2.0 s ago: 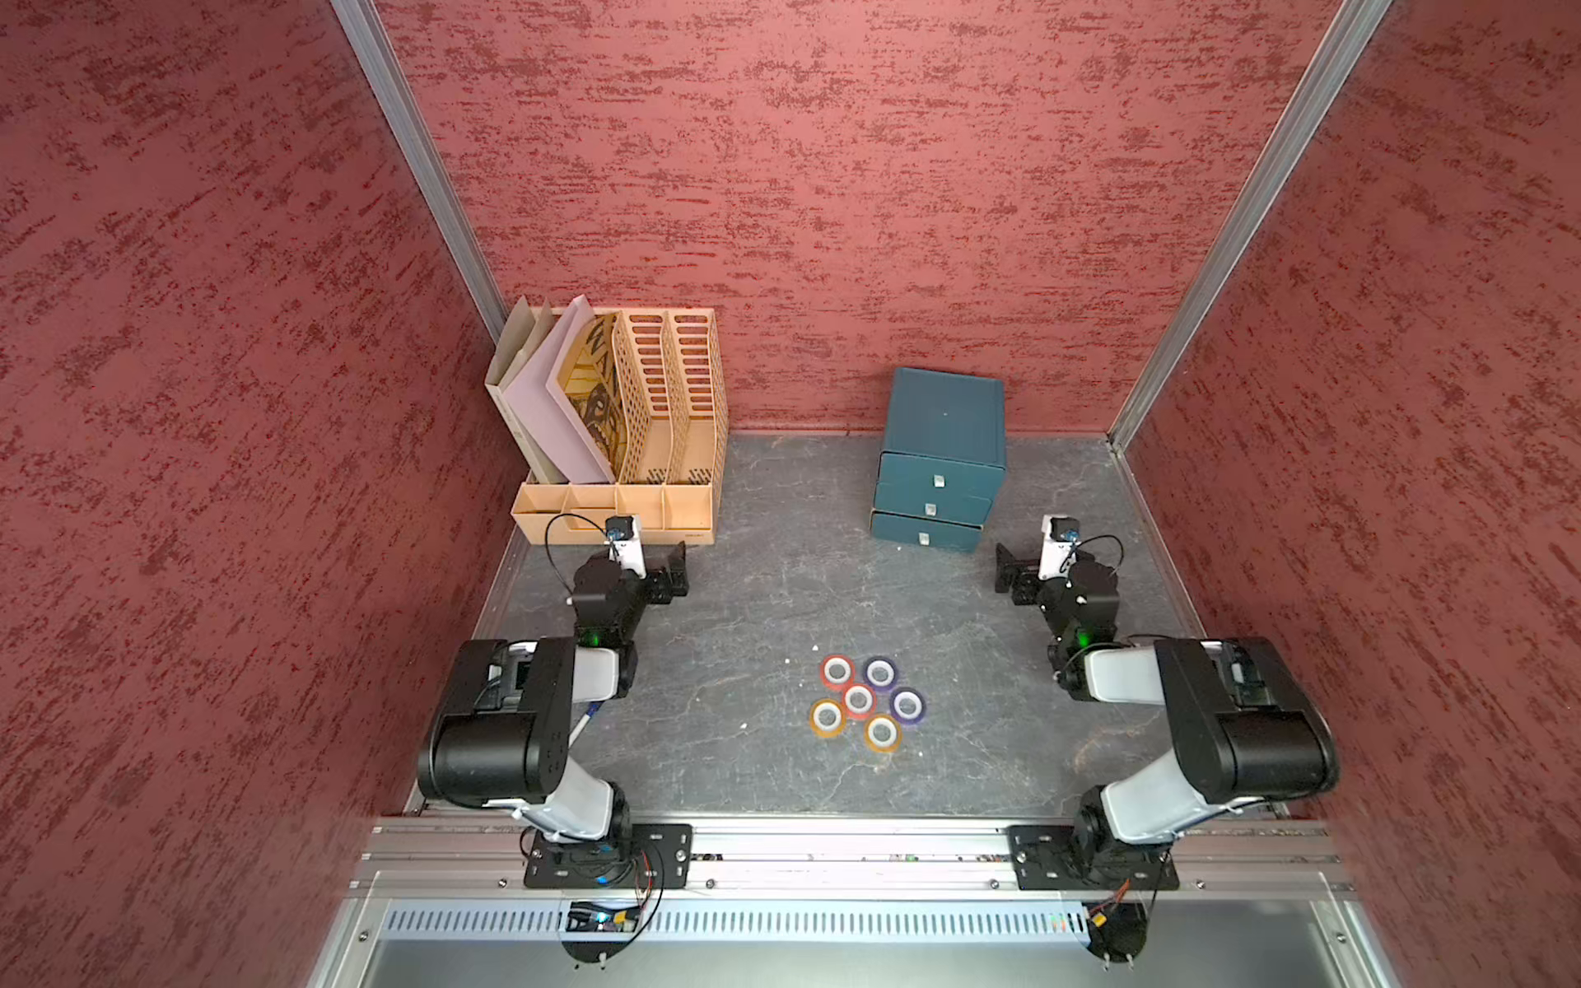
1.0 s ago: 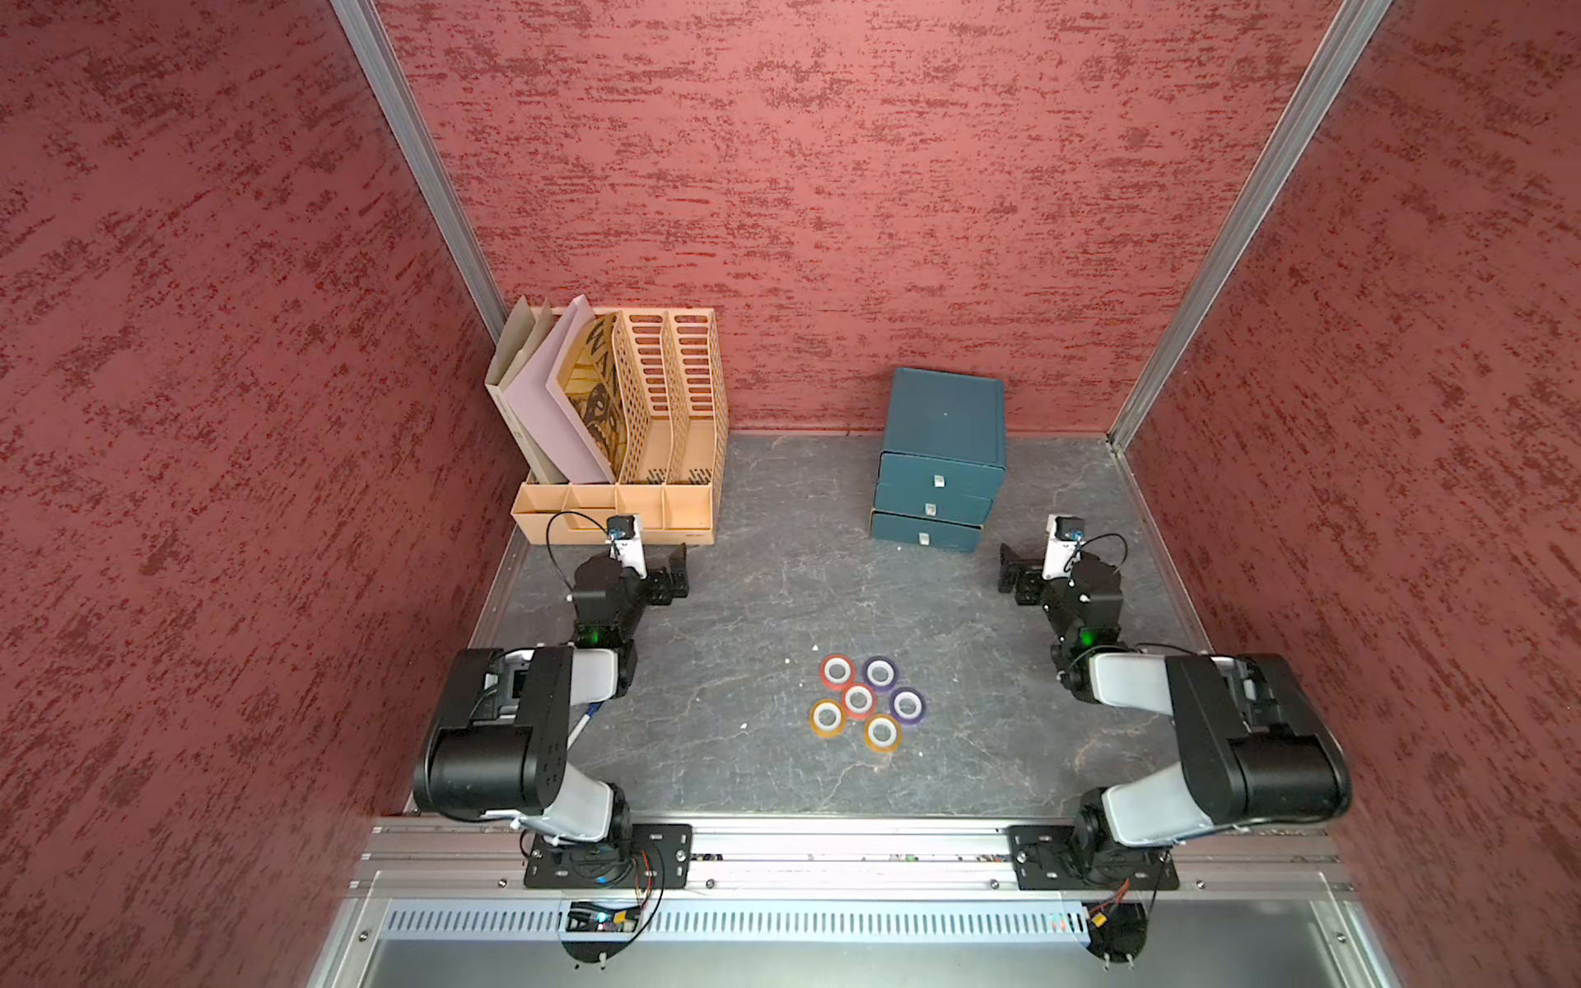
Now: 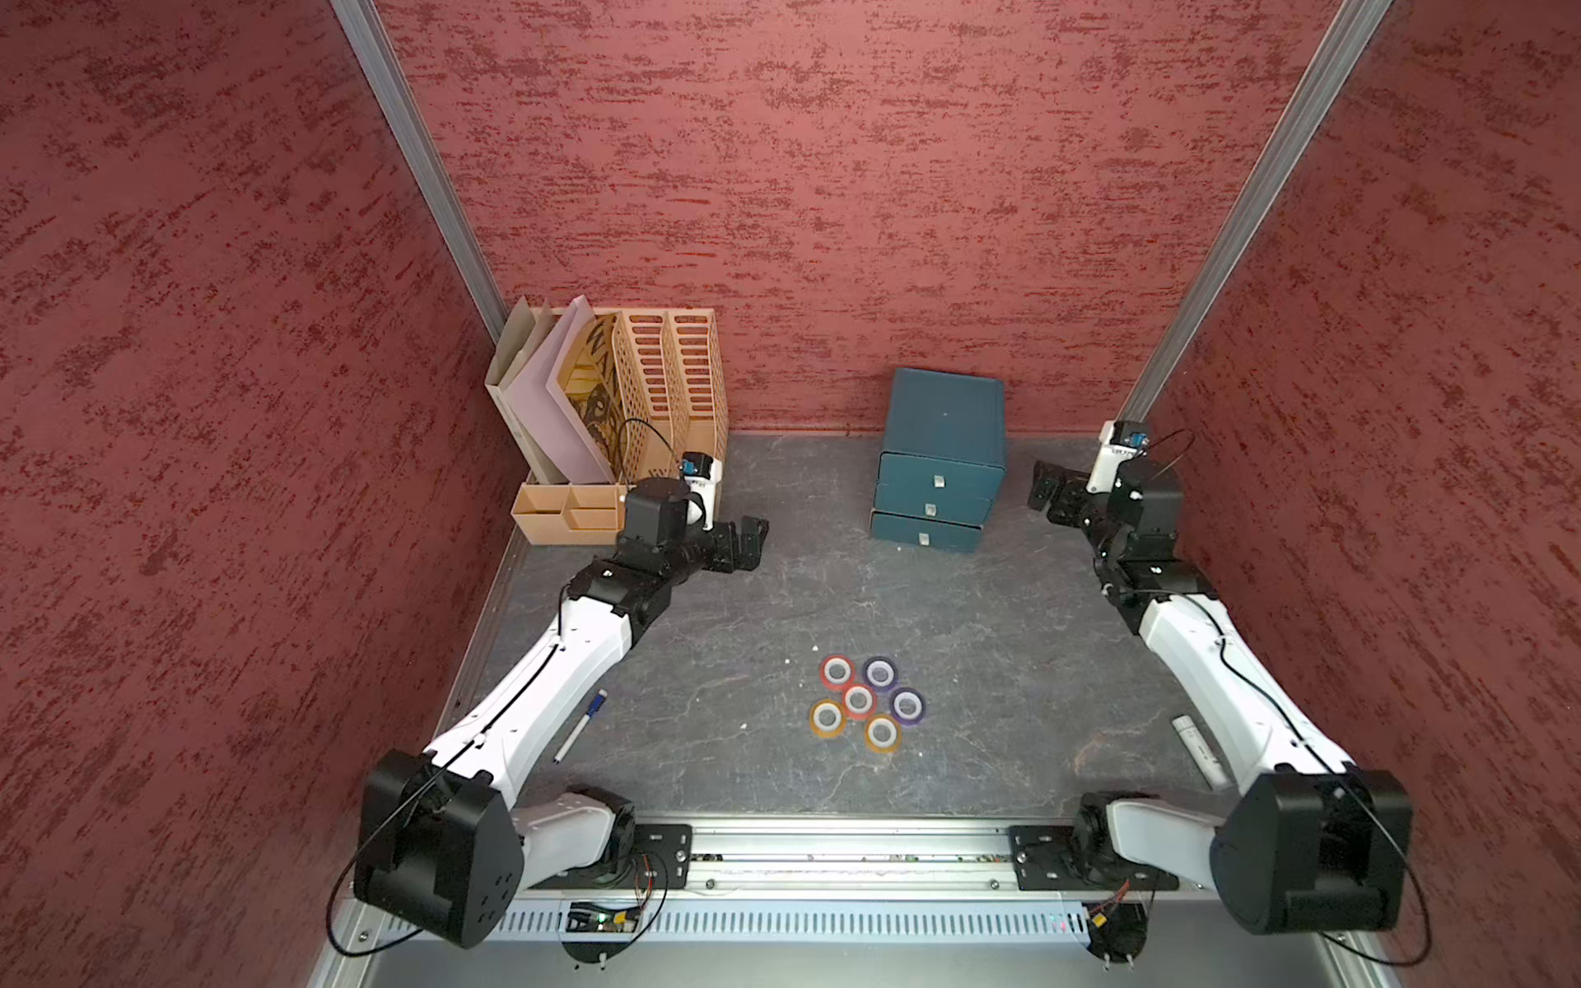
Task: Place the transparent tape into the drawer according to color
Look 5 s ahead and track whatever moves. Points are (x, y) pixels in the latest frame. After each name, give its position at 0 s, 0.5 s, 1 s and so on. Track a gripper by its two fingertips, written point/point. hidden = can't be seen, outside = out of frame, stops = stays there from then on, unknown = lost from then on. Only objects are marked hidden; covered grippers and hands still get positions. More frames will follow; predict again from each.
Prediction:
teal drawer cabinet: (939, 457) (939, 457) (936, 457) (923, 458) (882, 469) (841, 490) (833, 494) (835, 494) stops
robot's left gripper: (708, 519)/(766, 525) (737, 532)/(792, 536) (738, 532)/(792, 537) (736, 537)/(790, 542) (736, 538)/(790, 542) (724, 523)/(777, 524) (750, 486)/(799, 485) (776, 499)/(822, 494) stops
robot's right gripper: (1036, 464)/(1098, 477) (993, 426)/(1044, 439) (966, 421)/(1010, 433) (948, 434)/(984, 438) (912, 452)/(940, 447) (870, 476)/(892, 463) (888, 453)/(927, 438) (888, 512)/(932, 508) (864, 514)/(906, 520) (852, 483)/(891, 491) (874, 503)/(902, 515)

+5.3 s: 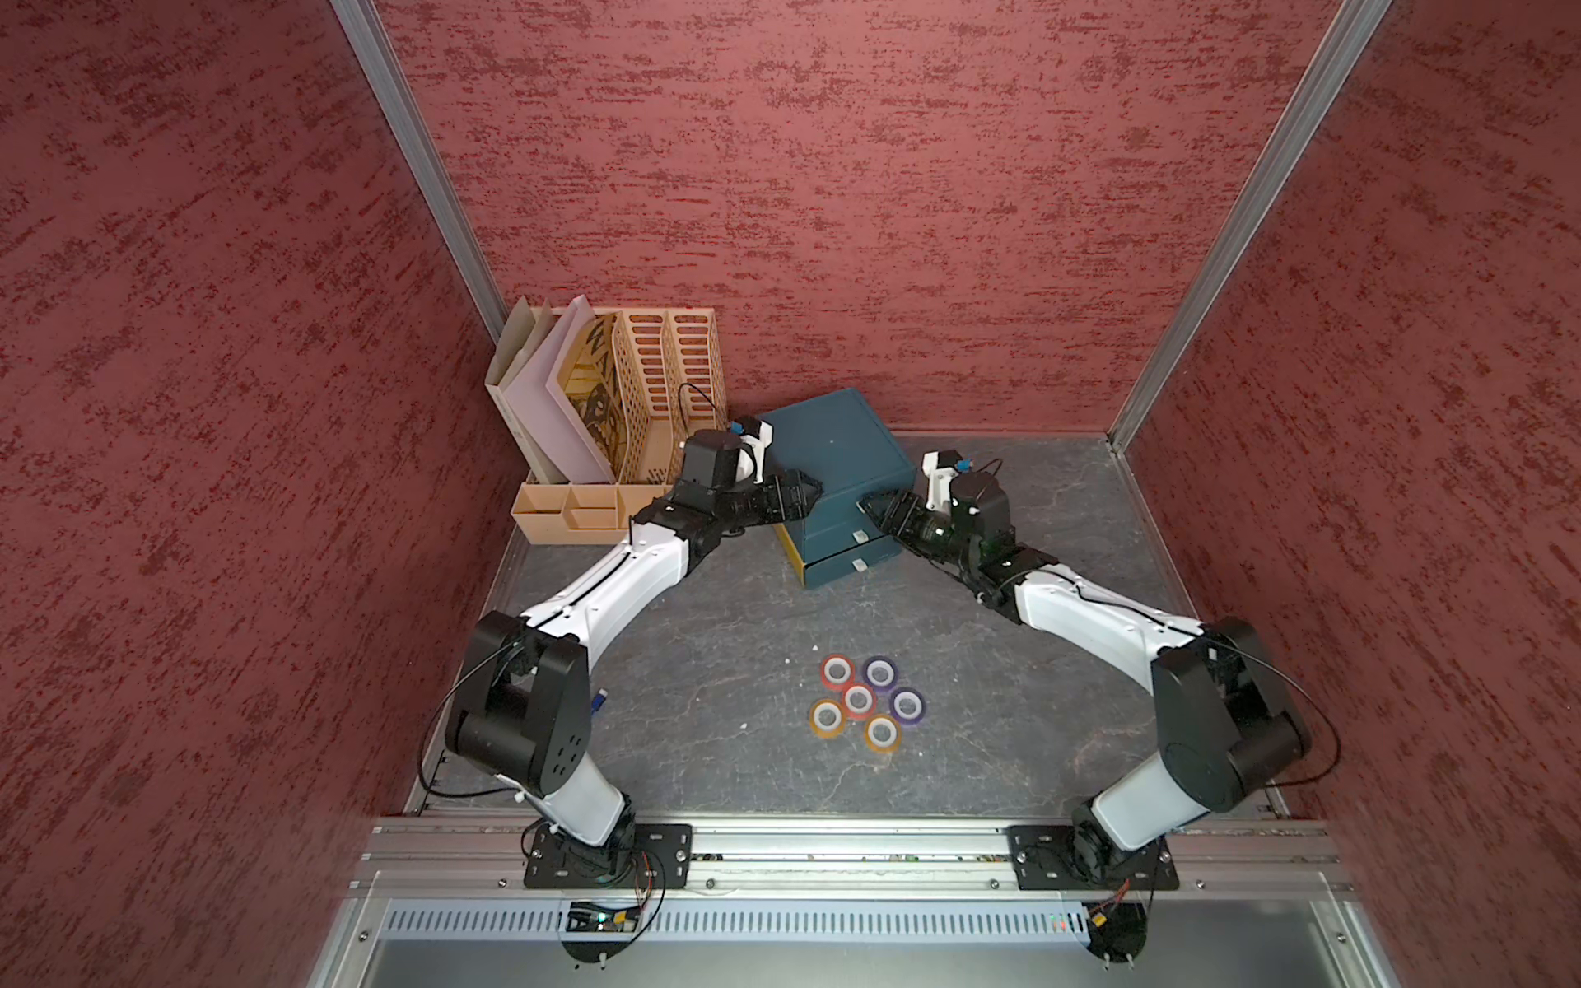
robot's left gripper: (781, 493)/(821, 488) (770, 474)/(806, 468) (774, 473)/(808, 467) (774, 472)/(807, 467) (772, 462)/(806, 457) (774, 451)/(808, 446) (766, 458)/(810, 453) (751, 465)/(798, 463) (744, 554)/(790, 554) (745, 593)/(788, 591) (744, 599)/(787, 595)
robot's right gripper: (862, 499)/(880, 514) (856, 495)/(865, 505) (855, 501)/(856, 502) (865, 522)/(866, 523) (873, 546)/(874, 547) (869, 552)/(870, 553) (863, 544)/(896, 567) (888, 583)/(936, 597) (920, 670)/(974, 668) (915, 702)/(959, 695) (907, 702)/(944, 699)

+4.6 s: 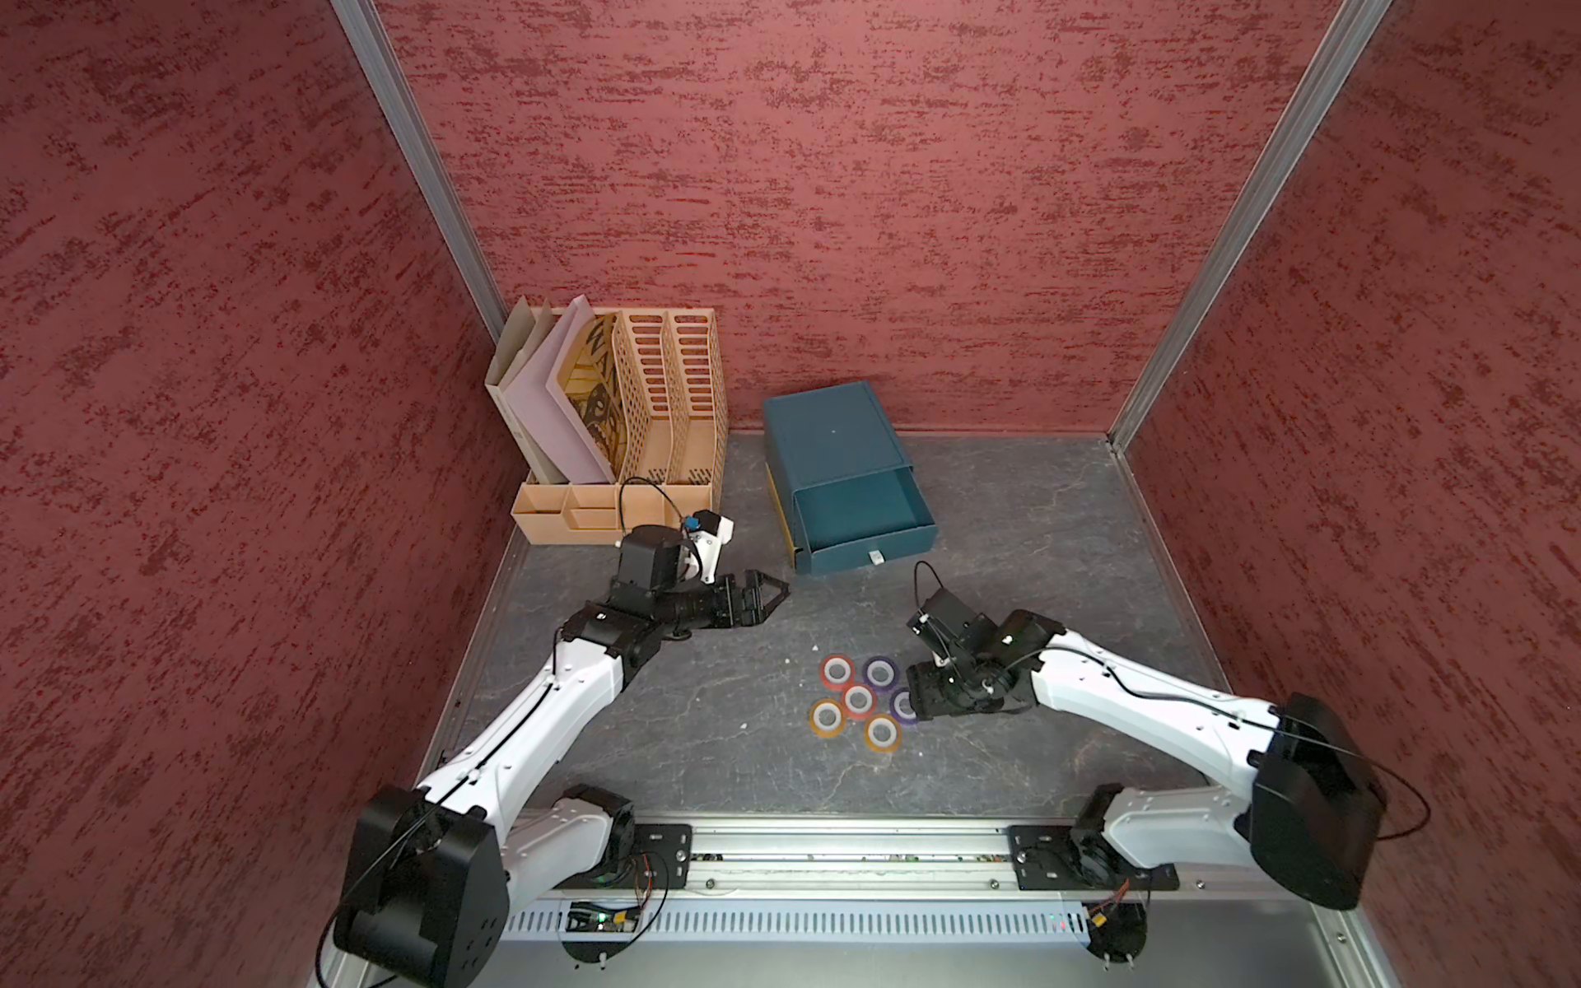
purple tape roll: (907, 706) (907, 706) (908, 706) (914, 705) (922, 700) (921, 654) (876, 576) (847, 523) (835, 544) stops
robot's right gripper: (911, 704)/(955, 698) (906, 700)/(940, 697) (909, 707)/(939, 704) (925, 708)/(935, 707) (932, 711)/(942, 710) (930, 660)/(940, 660) (890, 569)/(900, 568) (856, 515)/(866, 514) (840, 510)/(879, 504) (854, 510)/(911, 500) (901, 609)/(961, 602)

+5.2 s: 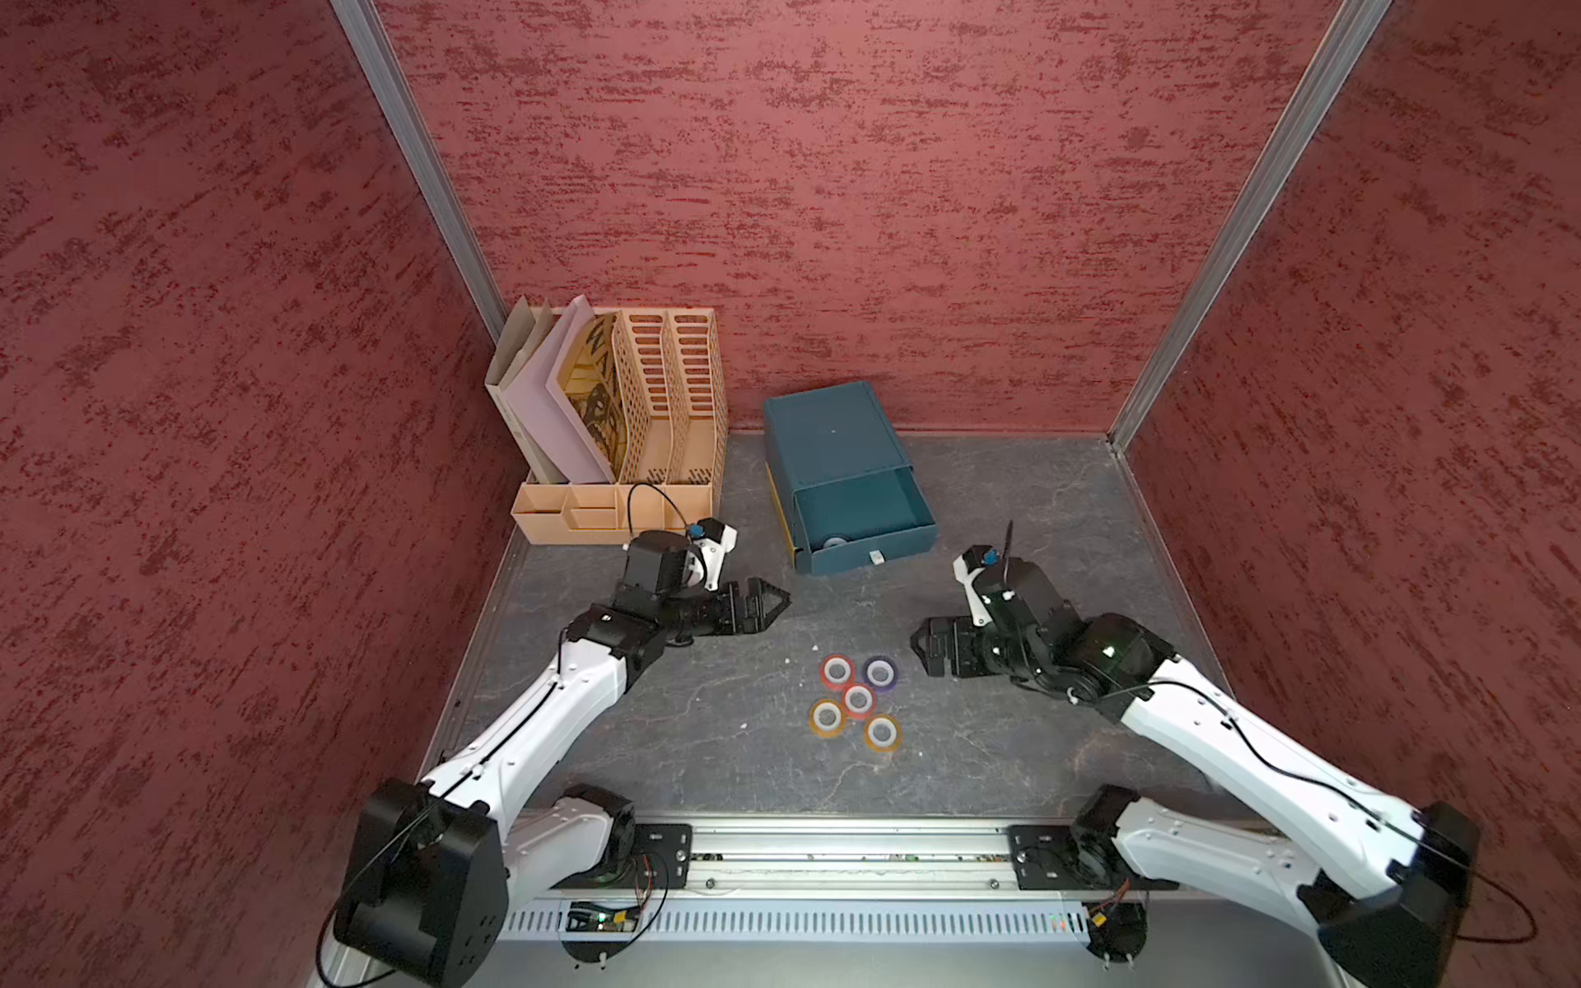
purple tape roll: (880, 672) (880, 672) (880, 672) (881, 673) (894, 677) (904, 681) (908, 684) (914, 678) (918, 645) (899, 546) (889, 504)
robot's right gripper: (912, 642)/(971, 638) (893, 669)/(949, 665) (879, 673)/(934, 666) (886, 678)/(941, 671) (910, 685)/(963, 682) (908, 684)/(955, 681) (917, 690)/(935, 690) (923, 693)/(933, 693) (929, 647)/(939, 647) (913, 547)/(924, 547) (906, 503)/(915, 504)

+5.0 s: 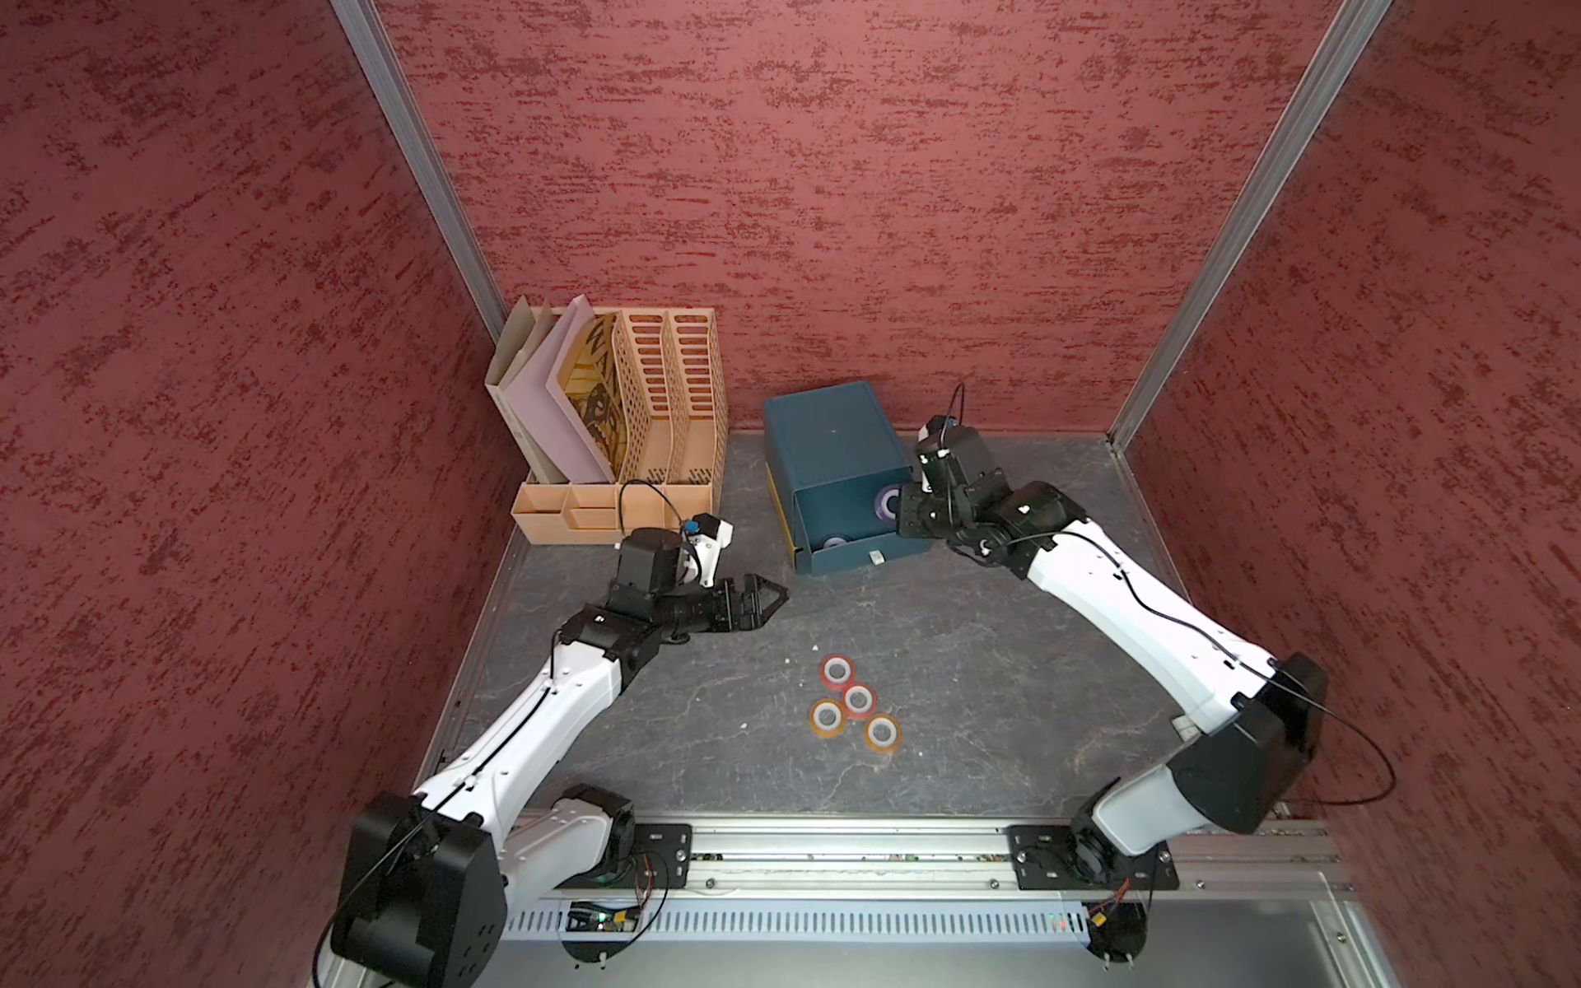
purple tape roll: (889, 504) (874, 531) (874, 533) (874, 534) (874, 534) (874, 534) (874, 534) (874, 530) (872, 521) hidden hidden
robot's left gripper: (743, 598)/(787, 595) (744, 587)/(788, 585) (759, 516)/(803, 509) (767, 465)/(808, 456) (774, 467)/(808, 461) stops
robot's right gripper: (906, 503)/(915, 504) (880, 501)/(916, 502) (869, 499)/(931, 495) (866, 564)/(924, 554) (870, 581)/(927, 573) (872, 582)/(914, 577) (862, 578)/(889, 574) (859, 558)/(887, 553) (845, 548)/(873, 542) (835, 526)/(863, 521) (829, 510)/(857, 504)

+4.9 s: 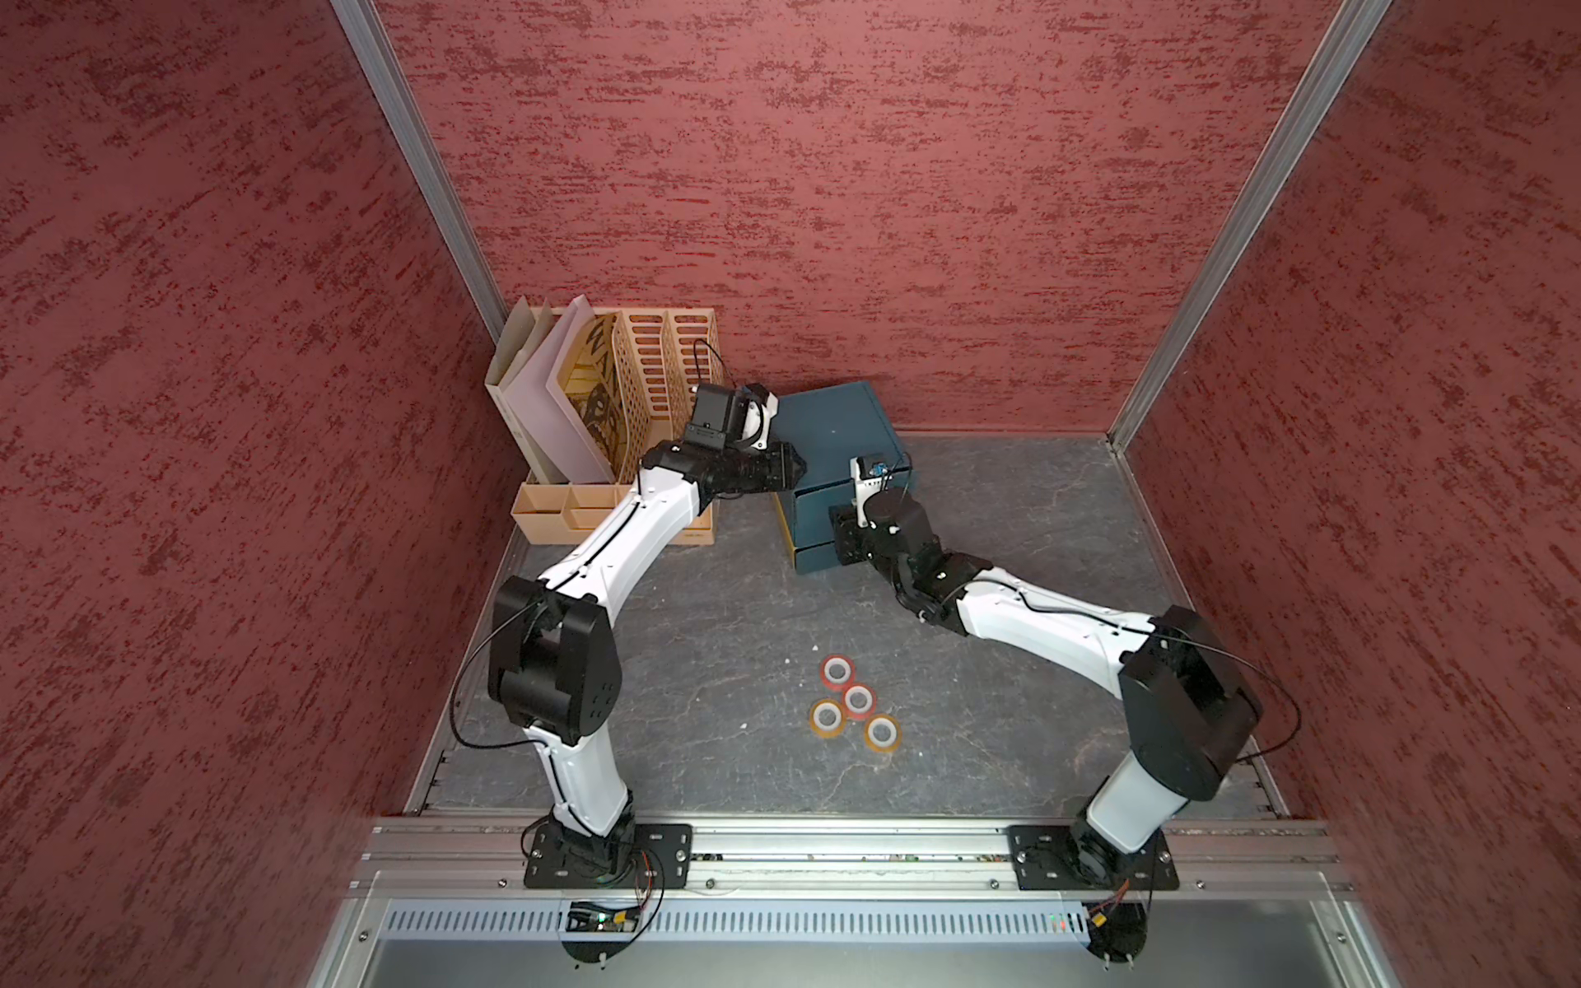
robot's right gripper: (830, 511)/(858, 505) (826, 505)/(854, 500) (830, 512)/(865, 507) (834, 534)/(865, 539) (850, 532)/(871, 546) (847, 527)/(862, 542) (848, 517)/(856, 527) (857, 528)/(858, 529) (873, 561)/(874, 562) (871, 578)/(879, 585) (868, 563)/(901, 589)

